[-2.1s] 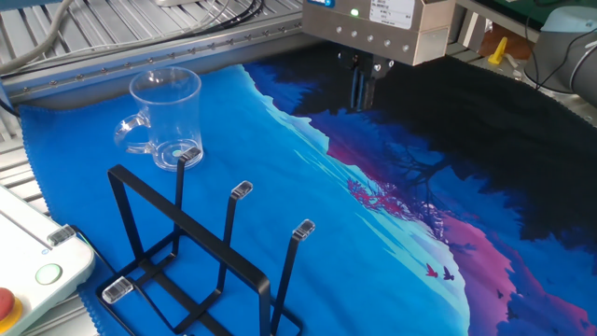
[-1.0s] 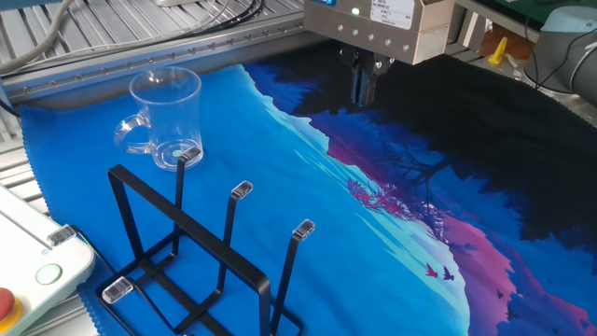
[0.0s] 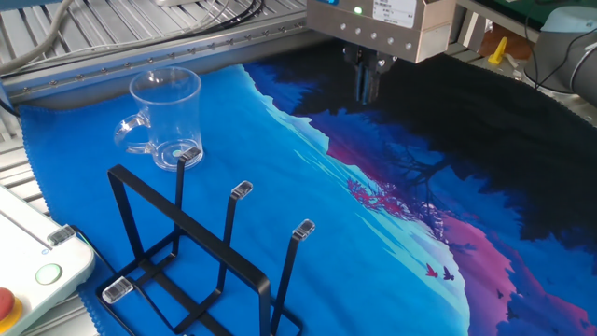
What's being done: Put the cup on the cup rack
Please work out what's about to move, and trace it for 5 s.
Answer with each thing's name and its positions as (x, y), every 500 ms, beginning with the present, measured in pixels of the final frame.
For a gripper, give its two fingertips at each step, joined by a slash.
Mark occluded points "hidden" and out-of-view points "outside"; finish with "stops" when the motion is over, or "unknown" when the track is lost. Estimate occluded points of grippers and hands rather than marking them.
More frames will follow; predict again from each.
robot gripper: (359, 101)/(368, 103) (359, 100)/(368, 102) (358, 100)/(368, 102) (337, 92)/(345, 94) (326, 79)/(333, 81) (334, 83)/(342, 86) (343, 91)/(352, 93) (370, 92)/(378, 95) (384, 92)/(393, 94) (328, 111)/(338, 114) (250, 95)/(257, 97)

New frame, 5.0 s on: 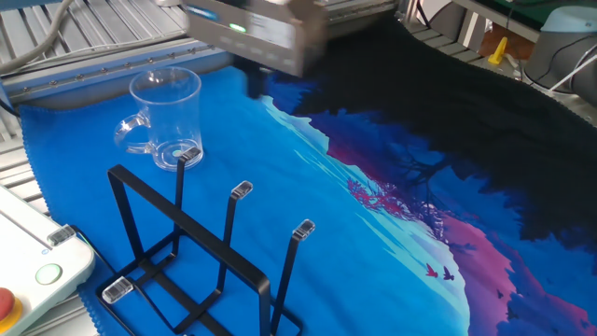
robot gripper: (250, 95)/(257, 97) (205, 82)/(213, 84) (238, 89)/(245, 91) (241, 92)/(248, 94) (202, 82)/(209, 83) (136, 63)/(143, 65) (137, 66)/(144, 68) (139, 69)/(145, 70) (129, 74)/(135, 76) (112, 83)/(118, 85) (99, 90)/(104, 92)

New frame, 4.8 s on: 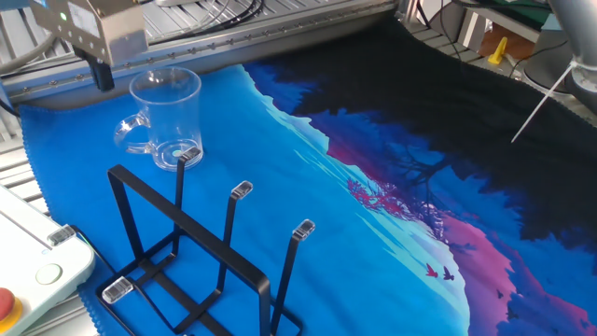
clear plastic mug: (165, 119) (165, 119) (165, 119) (165, 119) (171, 118) (177, 117) (184, 116) stops
robot gripper: (102, 88)/(107, 90) (94, 94)/(100, 96) (98, 102)/(104, 104) (106, 115)/(114, 117) (122, 119)/(130, 121) (137, 123)/(145, 125) (152, 123)/(160, 126) (152, 121)/(160, 124) (125, 121)/(133, 123) (130, 131)/(139, 133) (145, 130)/(153, 132)

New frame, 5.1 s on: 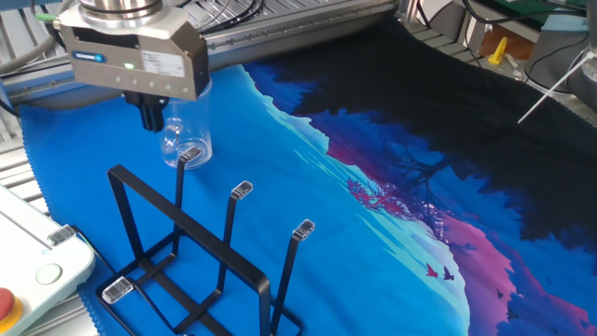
robot gripper: (148, 129)/(157, 131) (157, 128)/(166, 129) (173, 139)/(183, 139) (146, 135)/(157, 135) (144, 131)/(154, 132) (168, 136)/(177, 136) (166, 138)/(176, 138) (164, 139)/(173, 140) (151, 119)/(159, 120) (140, 103)/(148, 105) (123, 105)/(132, 107)

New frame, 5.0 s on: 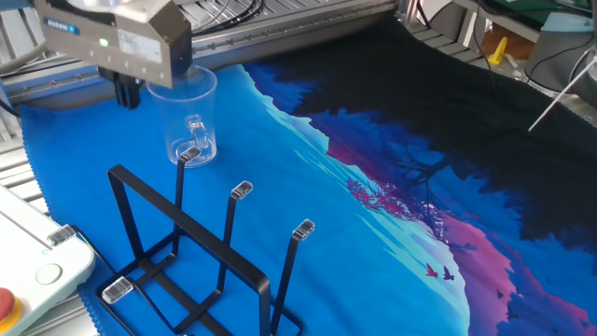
clear plastic mug: (188, 116) (188, 116) (188, 116) (188, 116) (188, 116) (188, 116) (188, 116) (188, 116) (190, 117) (200, 116) (205, 115)
robot gripper: (123, 105)/(132, 107) (132, 131)/(141, 133) (144, 161)/(153, 163) (153, 158)/(162, 160) (153, 160)/(162, 162) (152, 163)/(161, 164) (158, 155)/(167, 155) (179, 147)/(188, 145) (193, 146)/(201, 144) (215, 140)/(224, 137) (227, 138)/(235, 136)

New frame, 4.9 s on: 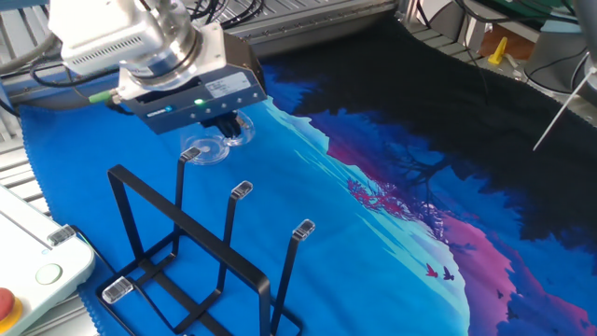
robot gripper: (229, 136)/(237, 133) (220, 146)/(228, 144) (196, 140)/(205, 138) (172, 133)/(181, 133) (170, 122)/(176, 125) (173, 119)/(177, 122) (137, 131)/(141, 133) (102, 141)/(103, 145) (89, 139)/(90, 143) (106, 126)/(107, 129) (146, 91)/(148, 95)

